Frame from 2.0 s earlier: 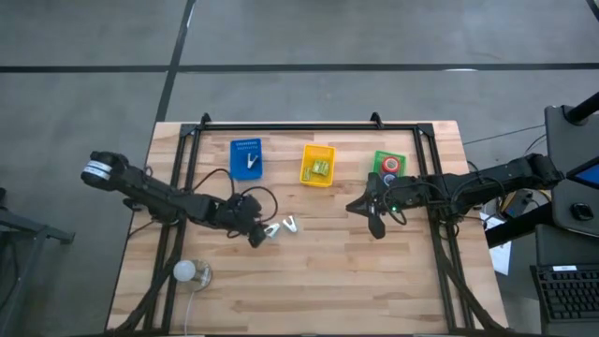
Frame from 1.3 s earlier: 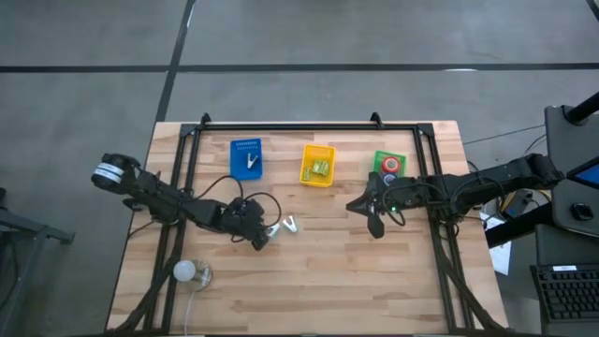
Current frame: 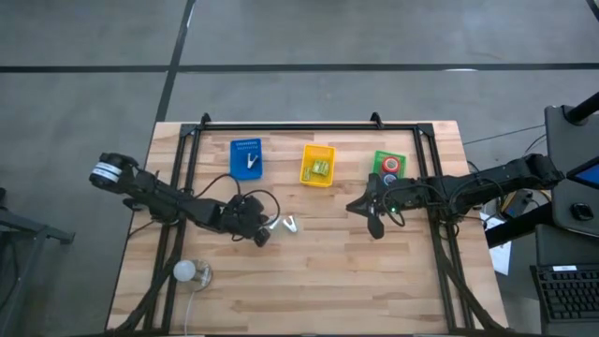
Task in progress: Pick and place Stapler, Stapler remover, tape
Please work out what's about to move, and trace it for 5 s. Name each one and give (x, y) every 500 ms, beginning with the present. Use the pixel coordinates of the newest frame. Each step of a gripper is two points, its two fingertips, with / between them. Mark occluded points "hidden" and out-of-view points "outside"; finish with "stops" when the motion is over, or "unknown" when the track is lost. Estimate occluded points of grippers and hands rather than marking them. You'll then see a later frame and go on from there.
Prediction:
white staple remover: (272, 223) (265, 197) (253, 172) (243, 160) hidden hidden (241, 166) stops
robot's left gripper: (269, 218)/(269, 218) (263, 202)/(263, 202) (246, 170)/(246, 170) (237, 157)/(238, 158) (238, 156)/(240, 156) (246, 154)/(252, 158) (275, 201)/(275, 208) (284, 212)/(284, 218) (290, 218)/(290, 226) (286, 219)/(285, 229) (286, 220)/(285, 229)

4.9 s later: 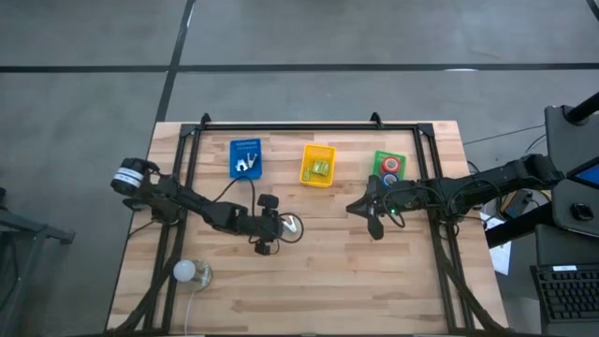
white staple remover: (290, 225) (290, 225) (295, 226) (296, 226) (297, 226) (285, 209) (266, 181) (249, 162) (241, 158) hidden hidden
robot's left gripper: (286, 220)/(285, 229) (287, 222)/(286, 229) (290, 223)/(289, 228) (293, 225)/(293, 230) (297, 227)/(297, 232) (294, 227)/(294, 228) (281, 202)/(281, 203) (248, 163)/(248, 163) (245, 162)/(246, 162) (247, 163)/(248, 163) (247, 163)/(251, 165)

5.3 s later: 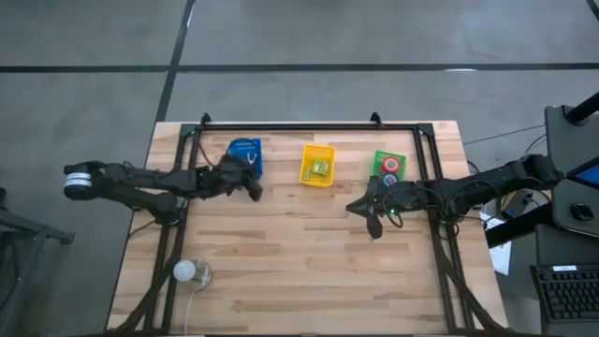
robot's left gripper: (258, 167)/(260, 169) (269, 198)/(269, 198) (246, 196)/(246, 197) (233, 193)/(233, 195) (228, 189)/(228, 190) (228, 182)/(228, 183) stops
robot's right gripper: (346, 209)/(347, 208) (347, 210)/(347, 210) (362, 210)/(362, 210) (372, 210)/(372, 210) (373, 211)/(373, 211) (370, 204)/(370, 204) stops

